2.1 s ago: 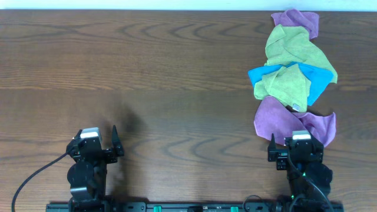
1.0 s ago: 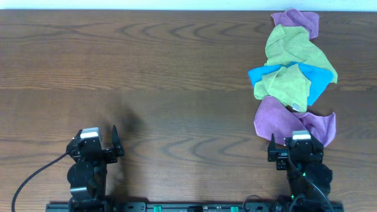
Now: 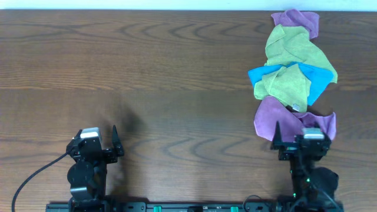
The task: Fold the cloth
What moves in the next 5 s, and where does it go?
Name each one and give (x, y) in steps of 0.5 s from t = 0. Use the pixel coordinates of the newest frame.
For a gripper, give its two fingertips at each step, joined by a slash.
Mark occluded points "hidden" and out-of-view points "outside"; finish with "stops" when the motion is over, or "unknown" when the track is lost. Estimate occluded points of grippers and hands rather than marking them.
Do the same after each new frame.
purple cloth: (292, 125) (292, 125) (292, 125) (292, 125) (292, 125) (286, 106) (261, 45) (224, 44) (213, 43) (154, 116) (155, 117)
robot's right gripper: (279, 120)/(314, 121) (282, 101)/(314, 109) (277, 119)/(299, 124) (285, 114)/(306, 116) (291, 126)/(296, 126) (297, 102)/(297, 102) (249, 8)/(249, 8) (207, 30)/(207, 30) (217, 18)/(217, 18) (202, 54)/(226, 34) (183, 98)/(198, 82)

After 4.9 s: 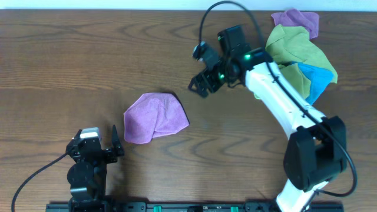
purple cloth: (155, 117) (155, 117) (155, 117) (155, 117) (155, 117) (155, 117) (155, 117) (154, 116) (161, 111) (180, 100) (186, 96)
robot's left gripper: (83, 130)/(114, 127) (83, 130)/(114, 127) (83, 130)/(114, 127) (83, 130)/(114, 127) (84, 130)/(115, 127) (99, 132)/(120, 123) (103, 130)/(124, 123) stops
robot's right gripper: (189, 90)/(205, 76) (169, 108)/(182, 88) (157, 132)/(167, 107) (167, 130)/(186, 113) (167, 150)/(188, 138) (169, 139)/(189, 128) (173, 124)/(189, 114) (174, 125)/(186, 117) (172, 73)/(172, 73) (181, 53)/(183, 51) (171, 78)/(193, 58)

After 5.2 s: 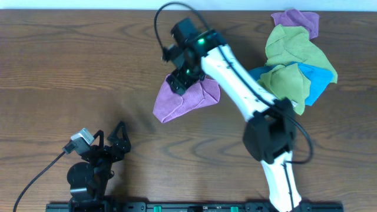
purple cloth: (185, 97) (185, 97) (182, 96) (179, 95) (178, 95) (178, 95) (177, 95) (177, 96) (177, 95) (175, 93) (146, 88)
robot's right gripper: (173, 94)/(189, 80) (173, 112)/(186, 101) (171, 108)/(181, 99) (166, 106)/(176, 98) (161, 96)/(161, 96) (133, 110)/(143, 98) (161, 96)/(173, 85) (164, 101)/(176, 90) (167, 102)/(171, 99) (159, 87)/(159, 87) (113, 73)/(113, 73)

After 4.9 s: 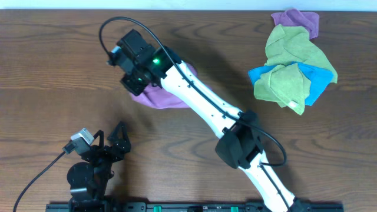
purple cloth: (168, 87) (143, 87) (169, 83) (171, 82) (171, 82) (171, 82) (171, 77) (171, 72) stops
robot's left gripper: (102, 131)/(122, 123) (102, 131)/(122, 123) (102, 131)/(122, 123) (102, 131)/(122, 123) (102, 131)/(122, 123) (102, 131)/(122, 123) (102, 131)/(122, 123) (102, 131)/(122, 123) (103, 131)/(123, 123) (107, 130)/(126, 123) (127, 131)/(139, 128)
robot's right gripper: (127, 83)/(127, 83) (147, 55)/(147, 55) (197, 53)/(220, 44) (199, 71)/(199, 71) (211, 78)/(211, 78) (205, 75)/(205, 75) (192, 62)/(192, 62) (185, 51)/(195, 47) (188, 14)/(207, 3) (205, 66)/(223, 58) (202, 64)/(221, 54)

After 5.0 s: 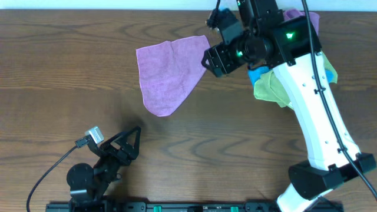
robot's left gripper: (127, 130)/(139, 128) (119, 107)/(137, 103) (132, 61)/(154, 60) (130, 50)/(151, 49) (131, 51)/(150, 49) (129, 54)/(147, 48) (131, 55)/(148, 47) (132, 53)/(148, 45) (133, 57)/(148, 47) (134, 54)/(148, 43) (140, 53)/(146, 48)
robot's right gripper: (202, 62)/(220, 50) (204, 33)/(223, 22) (237, 22)/(256, 15) (234, 32)/(252, 26) (228, 29)/(245, 24) (209, 32)/(221, 29) (198, 43)/(208, 40) (200, 44)/(211, 41) (200, 43)/(210, 42) (199, 42)/(208, 41) (202, 45)/(202, 45)

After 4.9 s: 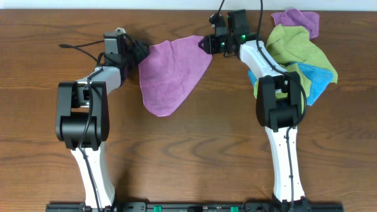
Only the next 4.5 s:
purple cloth: (171, 71) (171, 68) (178, 46) (182, 33) (177, 49) (183, 64) (191, 106) (184, 124) (179, 91) (177, 86)
robot's left gripper: (138, 53)/(147, 45) (146, 43)/(146, 43) (158, 21)/(158, 21) outside (138, 26)/(138, 26) (132, 54)/(133, 54) (139, 101)/(140, 101) (136, 119)/(137, 119) (139, 82)/(139, 82) (131, 56)/(132, 56)
robot's right gripper: (201, 44)/(203, 44) (200, 41)/(200, 41) (201, 18)/(201, 18) outside (209, 24)/(209, 24) (221, 33)/(221, 33) (230, 83)/(230, 83) (222, 102)/(222, 102) (206, 68)/(206, 68) (202, 45)/(202, 45)

